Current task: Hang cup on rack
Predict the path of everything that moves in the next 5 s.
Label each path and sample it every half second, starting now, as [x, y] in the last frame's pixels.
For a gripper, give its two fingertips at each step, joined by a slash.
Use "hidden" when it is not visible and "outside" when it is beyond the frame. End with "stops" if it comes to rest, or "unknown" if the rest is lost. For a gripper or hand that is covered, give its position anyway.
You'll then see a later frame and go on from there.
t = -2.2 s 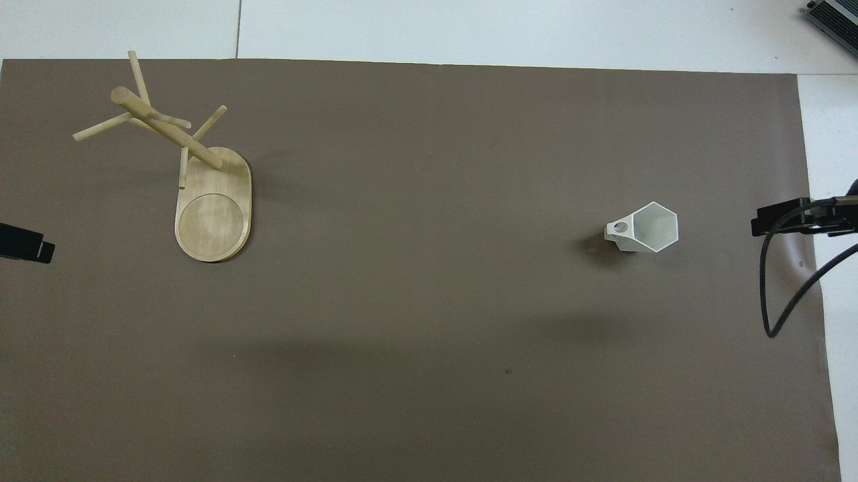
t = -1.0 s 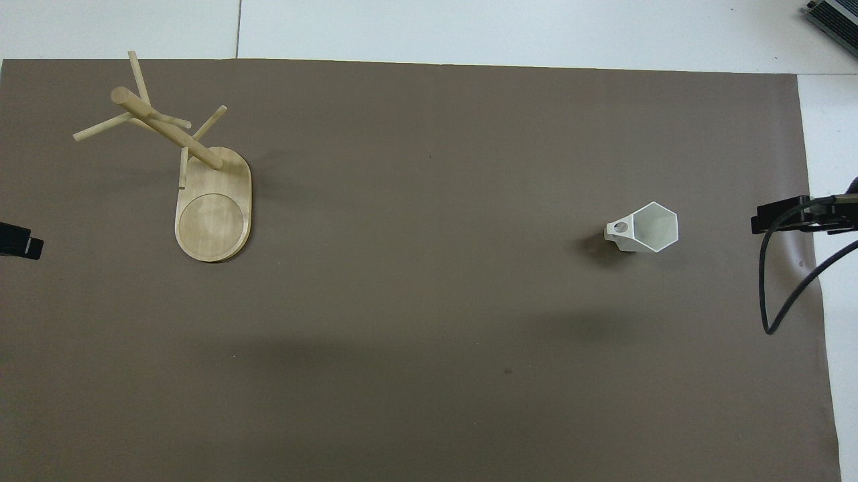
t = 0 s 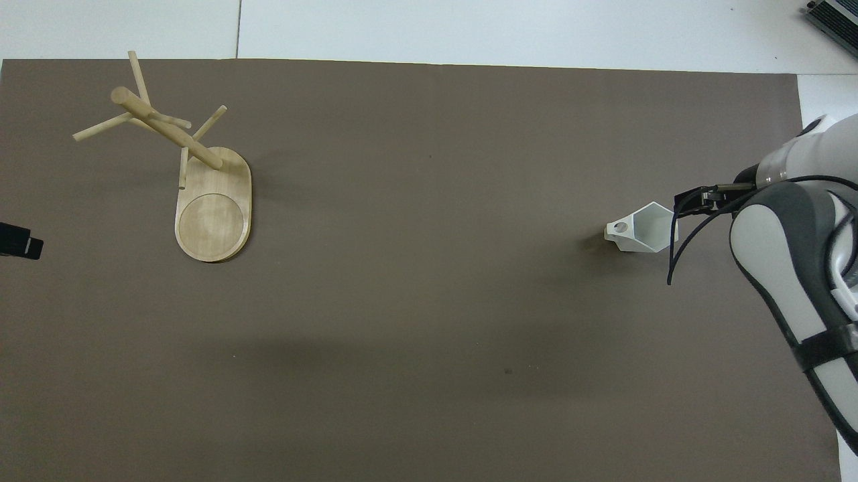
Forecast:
white faceted cup: [643, 229] [643, 229] [643, 229] [644, 228] [646, 224] [638, 213] [597, 209] [550, 208] [419, 221] [356, 226] [297, 239]
robot's left gripper: [30, 249]/outside [30, 249]/outside [30, 249]/outside [30, 249]/outside [30, 249]/outside [30, 249]/outside [30, 249]/outside [26, 254]/outside [58, 249]/outside [53, 248]/[6, 205] [121, 250]/[89, 196]
robot's right gripper: [729, 212]/[675, 211] [707, 217]/[657, 216] [700, 224]/[652, 224] [677, 226]/[662, 226] [670, 224]/[669, 224] [664, 208]/[662, 208] [644, 207]/[642, 207] [580, 209]/[578, 208] [461, 223]/[458, 222] [401, 235]/[399, 234] [337, 248]/[335, 247]

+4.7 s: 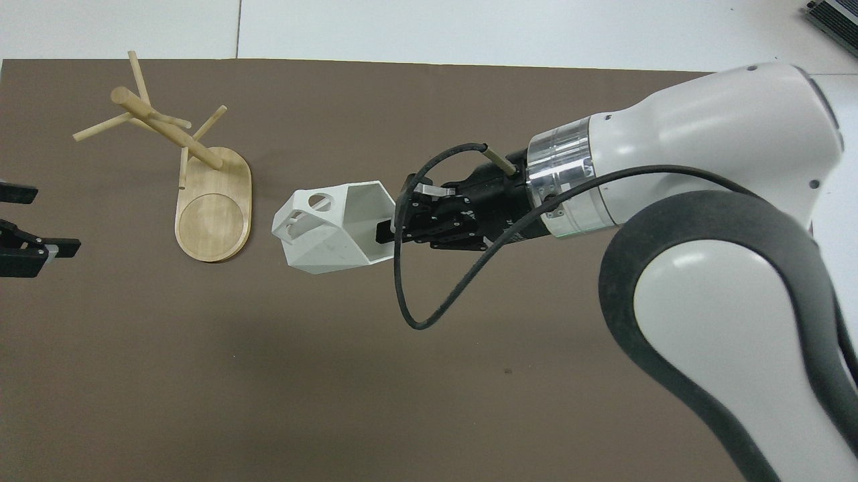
white faceted cup: [337, 228] [275, 247] [266, 260] [267, 261] [267, 261] [267, 261] [267, 261] [264, 260] [261, 257] [256, 239] [259, 231]
robot's left gripper: [70, 245]/[30, 196] [162, 256]/[137, 200] [211, 291]/[202, 228] [230, 316]/[227, 248] [270, 314]/[266, 244] [268, 316]/[264, 245] [271, 308]/[269, 254] [270, 307]/[267, 253] [267, 305]/[264, 251] [264, 284]/[256, 234] [264, 271]/[247, 232]
robot's right gripper: [380, 237]/[377, 236] [322, 258]/[319, 257] [313, 270]/[310, 269] [313, 271]/[311, 270] [314, 271]/[311, 270] [314, 271]/[311, 270] [313, 272]/[311, 271] [317, 273]/[306, 268] [346, 281]/[287, 254] [373, 258]/[310, 244] [492, 183]/[433, 189]

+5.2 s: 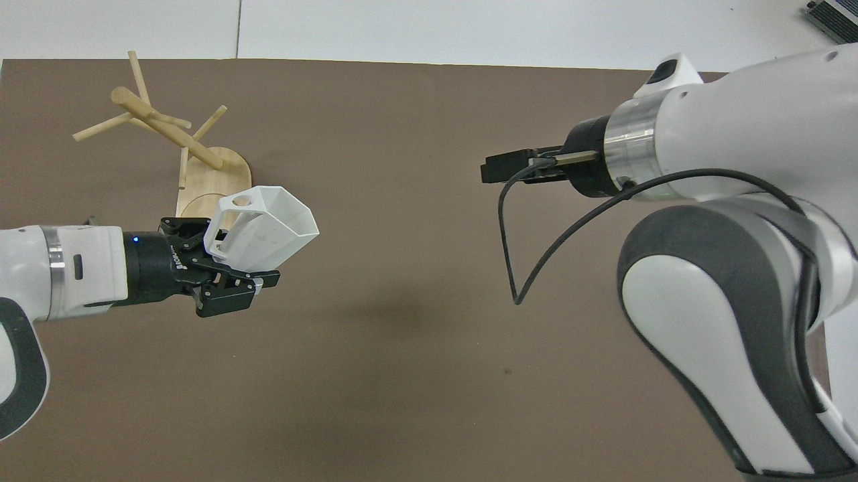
white faceted cup: [263, 230] [253, 211] [247, 181] [239, 149] [227, 133] [224, 137] [217, 137] [208, 138] [197, 142] stops
robot's left gripper: [275, 274]/[252, 242] [274, 251]/[238, 232] [263, 222]/[224, 205] [265, 182]/[226, 170] [248, 168]/[208, 160] [256, 173]/[216, 169] [246, 170]/[207, 167] [237, 168]/[199, 170] [227, 169]/[190, 174] [224, 164]/[190, 173] [231, 168]/[189, 180]
robot's right gripper: [547, 169]/[490, 172] [712, 187]/[653, 183] [831, 193]/[757, 190] outside/[788, 194] [853, 206]/[780, 206] [848, 224]/[776, 224] [849, 236]/[777, 236] outside/[785, 233] stops

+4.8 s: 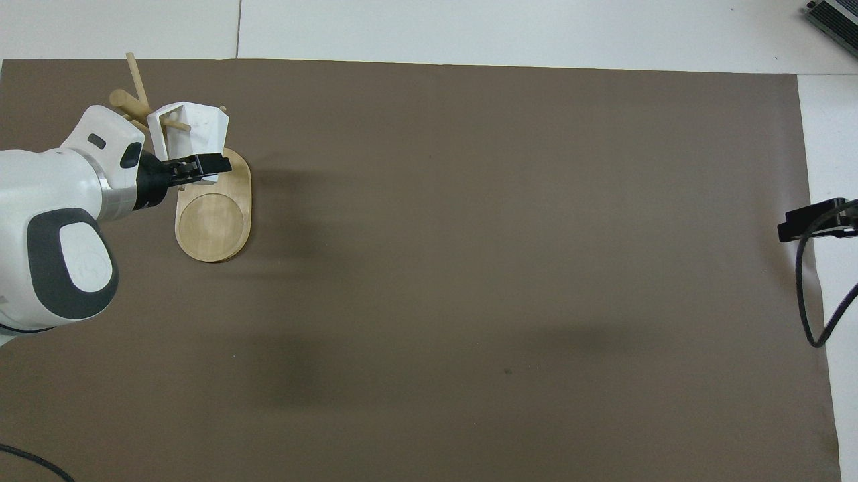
robot's left gripper: [226, 164]/[192, 174] [231, 169]/[186, 182] [210, 188]/[155, 190] [178, 219]/[117, 219] [158, 228]/[92, 225] [135, 220]/[63, 213] [133, 215]/[63, 208] [124, 216]/[53, 211] [150, 217]/[79, 209] [118, 209]/[44, 204] [117, 209]/[43, 204]

